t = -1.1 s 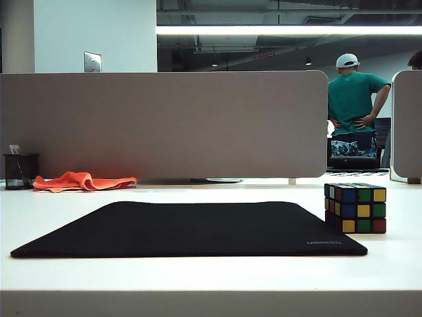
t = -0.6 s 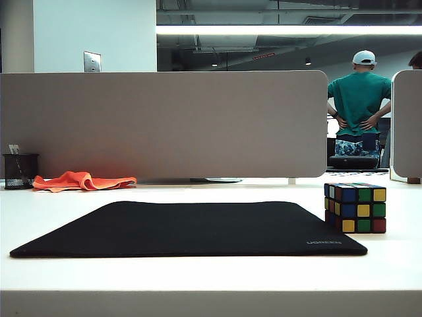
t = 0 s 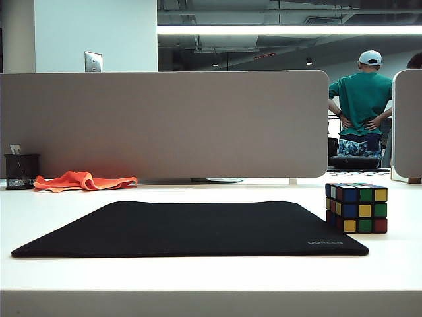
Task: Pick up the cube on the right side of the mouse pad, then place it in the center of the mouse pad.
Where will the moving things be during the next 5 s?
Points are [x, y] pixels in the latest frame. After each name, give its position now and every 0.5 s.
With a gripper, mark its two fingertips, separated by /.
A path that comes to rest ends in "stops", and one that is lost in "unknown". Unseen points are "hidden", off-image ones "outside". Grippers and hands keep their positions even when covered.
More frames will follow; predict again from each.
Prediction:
Rubik's cube: [355, 208] [355, 208] [355, 208] [355, 208] [355, 208] [355, 208] [355, 208] [355, 208] [350, 183] [278, 68] [229, 145]
robot's left gripper: outside outside outside outside outside outside [54, 0]/outside [53, 2]/outside [53, 2]/outside [52, 4]/outside [50, 8]/outside
robot's right gripper: outside outside outside outside [360, 51]/[419, 61] [340, 156]/[395, 157] [328, 190]/[386, 195] [328, 201]/[383, 206] [330, 179]/[367, 182] [262, 54]/[292, 64] [190, 141]/[220, 146]

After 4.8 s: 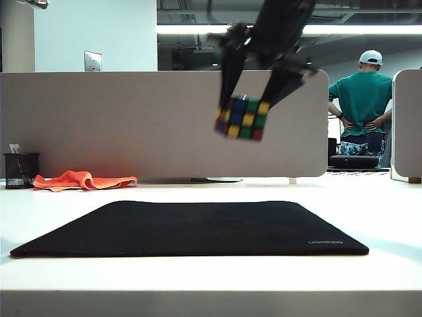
Rubik's cube: [241, 118] [212, 178] [202, 200] stops
robot's left gripper: [50, 7]/outside [50, 8]/outside [49, 8]/outside [36, 15]/[41, 13] [11, 34]/[13, 32] [3, 118]/[6, 117] [6, 151]/[9, 150] [1, 132]/[3, 131] outside outside outside
robot's right gripper: [224, 105]/[255, 113] [179, 181]/[213, 182] [210, 118]/[236, 119] outside outside outside [421, 104]/outside outside outside outside outside

